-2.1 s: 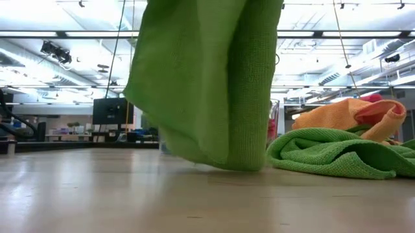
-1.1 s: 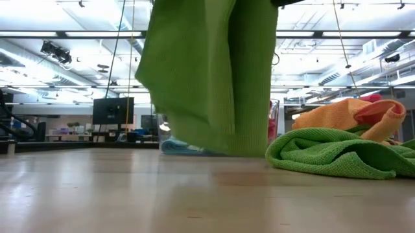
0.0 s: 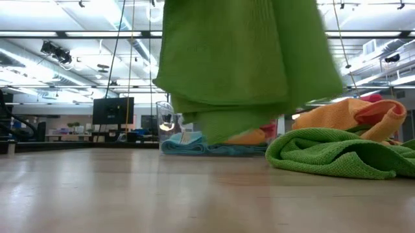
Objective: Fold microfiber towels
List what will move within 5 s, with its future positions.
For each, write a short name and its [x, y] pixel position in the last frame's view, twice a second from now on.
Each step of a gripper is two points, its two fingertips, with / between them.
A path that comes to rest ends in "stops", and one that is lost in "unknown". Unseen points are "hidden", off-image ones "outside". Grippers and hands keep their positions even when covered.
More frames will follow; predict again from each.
light green microfiber towel with white tag: [243, 57] [233, 58] [231, 70] [217, 97] [203, 127] [202, 151] [202, 158] [202, 158] [202, 158] [203, 158] [208, 148]
robot's left gripper: outside outside outside outside [169, 72]/[170, 72] [175, 98]/[177, 103] [172, 102]/[169, 106] [217, 101]/[217, 102] [231, 132]/[229, 140] [235, 153]/[235, 166] [245, 141]/[246, 142]
robot's right gripper: outside outside outside outside [223, 77]/[221, 78] [236, 114]/[233, 117] [243, 91]/[240, 94] [262, 83]/[251, 86] [287, 90]/[274, 91] [297, 91]/[282, 94] [300, 98]/[283, 100]

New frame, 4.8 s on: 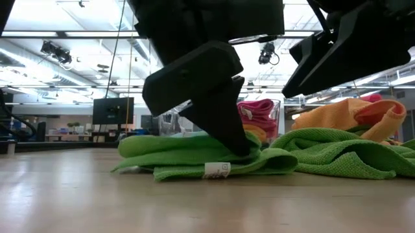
light green microfiber towel with white tag: [206, 157] [212, 135] [210, 126] [213, 124] [242, 137] [262, 149] [256, 163] [263, 180] [263, 180] [255, 174] [245, 171]
robot's left gripper: [242, 150]/[242, 153] [249, 94]/[250, 94] [237, 86]/[238, 86] [241, 69]/[241, 68] [235, 75]/[235, 74] [195, 94]/[195, 95] [150, 95]/[149, 96] [141, 88]/[132, 91] [160, 126]/[149, 131] [139, 158]/[133, 161] [101, 164]/[96, 167]
robot's right gripper: [301, 92]/[285, 95] [298, 111]/[283, 110] [251, 154]/[249, 144] [236, 179]/[234, 168] [278, 198]/[259, 183] outside/[325, 214] outside outside outside outside outside

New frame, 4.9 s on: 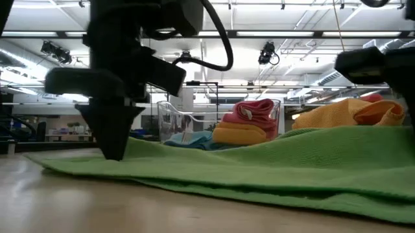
light green microfiber towel with white tag: [250, 170] [228, 178] [217, 181] [217, 181] [217, 181] [217, 181] [217, 181] [218, 181] [218, 181] [215, 178] [213, 175]
robot's left gripper: [112, 162]/[107, 165] [38, 167]/[31, 171] outside outside outside outside outside outside outside outside outside
robot's right gripper: outside outside/[368, 95] [345, 129]/[317, 127] [272, 93]/[256, 94] [238, 60]/[226, 65] [228, 42]/[217, 48] [224, 38]/[214, 44] [223, 36]/[213, 43] [224, 35]/[214, 43] [224, 34]/[214, 43] [232, 15]/[211, 36]

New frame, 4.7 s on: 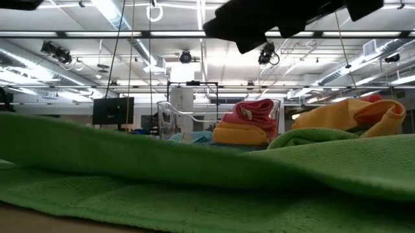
light green microfiber towel with white tag: [213, 176] [213, 174] [213, 172] [212, 172] [209, 174] [207, 175] [207, 178] [207, 180] [207, 183] stops
robot's left gripper: outside outside [16, 106]/[14, 106] [9, 107]/[4, 108] outside outside outside outside outside outside outside
robot's right gripper: [221, 21]/[209, 34] [296, 14]/[256, 40] outside/[392, 119] outside outside outside outside outside outside outside outside

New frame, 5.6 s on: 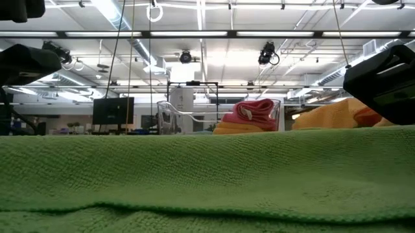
light green microfiber towel with white tag: [209, 184] [209, 185] [210, 181] [210, 177] [208, 175] [204, 175] stops
robot's left gripper: outside outside outside [20, 177]/[7, 184] [13, 154]/[1, 161] [33, 139]/[17, 146] [100, 120]/[96, 123] [103, 119]/[99, 121] [107, 119]/[104, 121] stops
robot's right gripper: outside outside outside outside [395, 24]/[338, 48] [317, 46]/[283, 61] [295, 58]/[268, 68] [301, 89]/[269, 95] [410, 146]/[336, 125] outside/[344, 166] [414, 211]/[350, 175]

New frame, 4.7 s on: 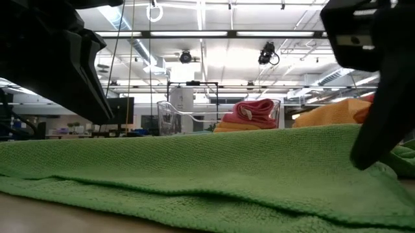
light green microfiber towel with white tag: [204, 175] [204, 175] [204, 175] [209, 172] [219, 172] [219, 183] stops
robot's left gripper: [107, 119]/[104, 122] [108, 119]/[105, 121] [108, 119]/[105, 121] [108, 119]/[105, 121] [109, 119]/[106, 122] [109, 119]/[106, 121] [109, 119]/[106, 121] [142, 81]/[135, 83] [191, 94]/[187, 99] [200, 96]/[198, 98] [140, 97]/[137, 98]
robot's right gripper: outside/[355, 165] [401, 207]/[358, 183] [383, 198]/[361, 187] [388, 126]/[363, 123] outside outside outside outside/[347, 34] [238, 54]/[229, 66] [198, 51]/[205, 63] [187, 34]/[197, 49]

